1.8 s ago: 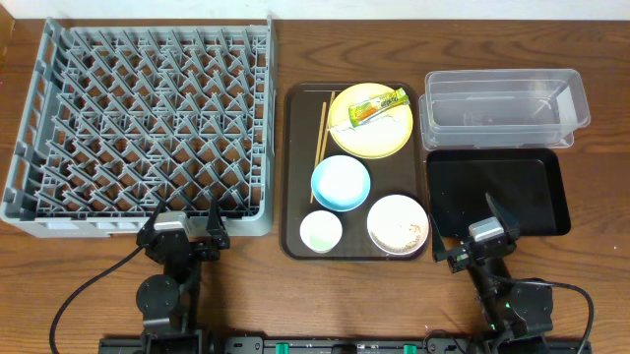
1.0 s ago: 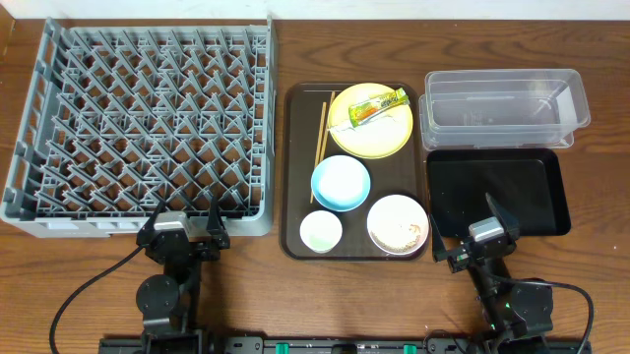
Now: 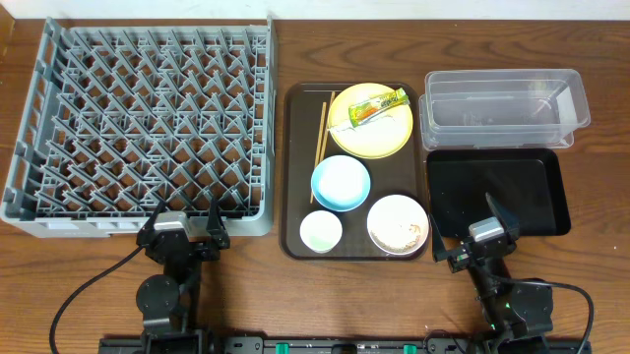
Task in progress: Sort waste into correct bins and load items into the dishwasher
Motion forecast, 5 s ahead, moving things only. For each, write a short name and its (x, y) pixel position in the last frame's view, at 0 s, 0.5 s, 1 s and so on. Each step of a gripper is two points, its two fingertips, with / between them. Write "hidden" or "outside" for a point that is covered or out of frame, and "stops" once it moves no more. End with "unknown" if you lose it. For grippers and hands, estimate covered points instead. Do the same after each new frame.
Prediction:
white paper napkin: (366, 129) (366, 129) (366, 129) (366, 129) (366, 129) (366, 129) (366, 129) (365, 128) (436, 76) (490, 77) (495, 114)
robot's right gripper: (430, 214)/(483, 196) (463, 200)/(534, 188) (478, 161)/(565, 135) (407, 71)/(459, 30) (360, 49)/(398, 24) (338, 79)/(383, 87) (351, 104)/(391, 120) (371, 123)/(371, 123) (434, 57)/(434, 57) (520, 90)/(520, 90) (505, 114)/(507, 126)

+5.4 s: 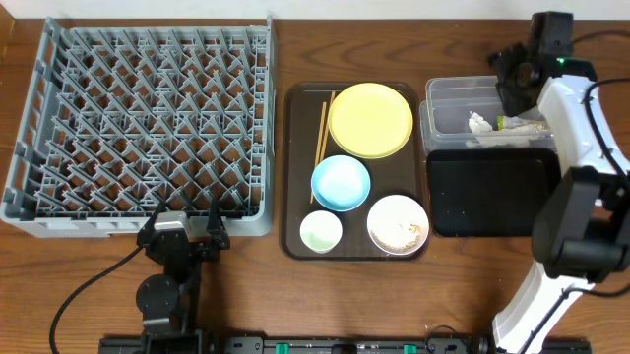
pinkish white bowl: (398, 224) (398, 224) (398, 224) (398, 224) (402, 225) (411, 210) (456, 188) (484, 179) (488, 177) (489, 177) (490, 182)
rice food scraps: (402, 229) (402, 229) (402, 229) (402, 229) (406, 230) hidden hidden hidden (487, 216) stops
robot's right gripper: (495, 62)/(508, 97) (423, 57)/(467, 66) (365, 200)/(391, 194) (368, 243)/(388, 233) (382, 241)/(382, 241) (383, 236)/(383, 236) (439, 181)/(439, 181) (467, 184)/(467, 184) (480, 173)/(480, 173) (482, 173)/(482, 173) (494, 171)/(494, 171)

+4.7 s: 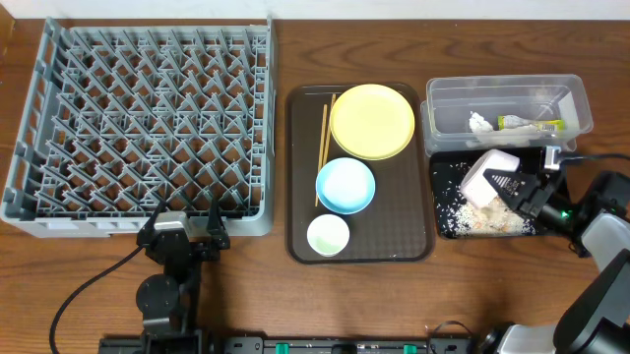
pinkish white bowl: (489, 178) (491, 185) (453, 160) (419, 140) (403, 136) (398, 161) (405, 214) (398, 221) stops
white cup: (328, 235) (328, 235) (328, 235) (328, 235) (328, 235) (328, 235) (328, 235) (328, 235) (328, 235) (328, 235) (333, 213)
robot's right gripper: (485, 172)/(485, 172) (494, 170)/(494, 170) (482, 162)/(482, 162) (403, 152)/(403, 152) (378, 147)/(378, 147) (369, 170)/(369, 170) (377, 228)/(377, 228) (369, 234)/(382, 229) (334, 194)/(376, 179) (328, 234)/(361, 219) (345, 242)/(352, 239)

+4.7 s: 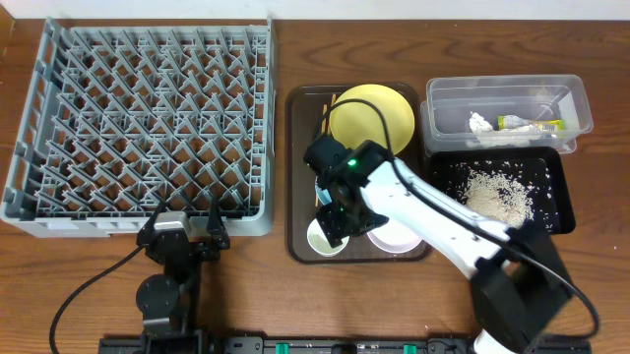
white cup: (328, 235) (337, 199) (345, 163) (377, 122) (361, 99) (360, 99) (337, 101) (301, 129) (280, 153) stops
robot's left gripper: (166, 202)/(214, 199) (166, 202)/(214, 199) (166, 202)/(214, 199) (171, 201)/(218, 199) (197, 197)/(221, 187) (243, 123)/(255, 113) (281, 160)/(273, 125) (283, 164)/(277, 134) (282, 163)/(277, 135) (282, 162)/(278, 137) (282, 161)/(278, 140)
robot's right gripper: (334, 241)/(362, 229) (349, 240)/(349, 240) (366, 153)/(367, 153) (384, 119)/(384, 119) (368, 95)/(368, 95) (366, 95)/(367, 95) (339, 97)/(339, 97) (288, 134)/(288, 134) (277, 153)/(277, 153) stops

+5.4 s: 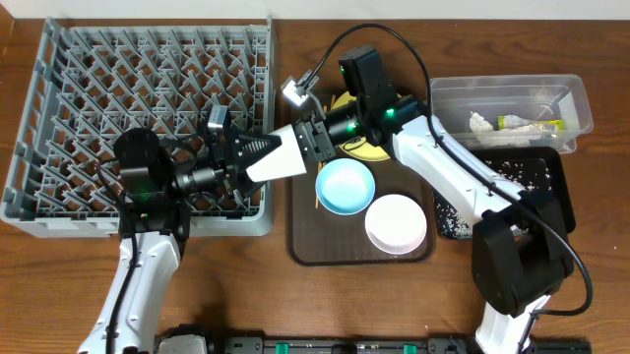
white cup: (275, 155) (273, 150) (230, 120) (180, 87) (202, 136) (234, 192) (237, 195) (239, 198) hidden (241, 200) hidden
robot's left gripper: (282, 161)/(279, 143) (280, 157)/(278, 146) (219, 124)/(215, 114) (174, 96)/(173, 76) (192, 163)/(216, 143) (216, 188)/(245, 176) (221, 197)/(249, 188) (209, 185)/(251, 169) (291, 170)/(334, 170) (310, 181)/(349, 187) (310, 171)/(339, 182)
robot's right gripper: (270, 154)/(270, 154) (273, 155)/(278, 144) (329, 121)/(353, 117) (350, 109)/(387, 96) (351, 109)/(389, 96) (352, 112)/(390, 100) (352, 113)/(390, 101) (353, 111)/(391, 98) (415, 81)/(461, 71) (423, 81)/(469, 73) (421, 82)/(467, 75)

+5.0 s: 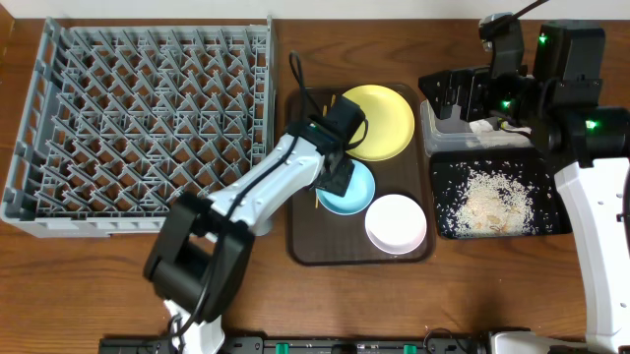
light blue bowl: (345, 186) (352, 185) (359, 184) (365, 183) (346, 159) (327, 136) (277, 115) (201, 100) (204, 97) (205, 100) (203, 105)
robot's left gripper: (310, 171)/(339, 182) (322, 189)/(338, 195) (329, 193)/(338, 195) (339, 176)/(349, 175) (345, 182)/(347, 182) (337, 152)/(339, 152) (212, 98)/(213, 98) (183, 102)/(184, 102) (183, 102)/(184, 101) (185, 100)/(186, 100) (186, 112)/(188, 112)

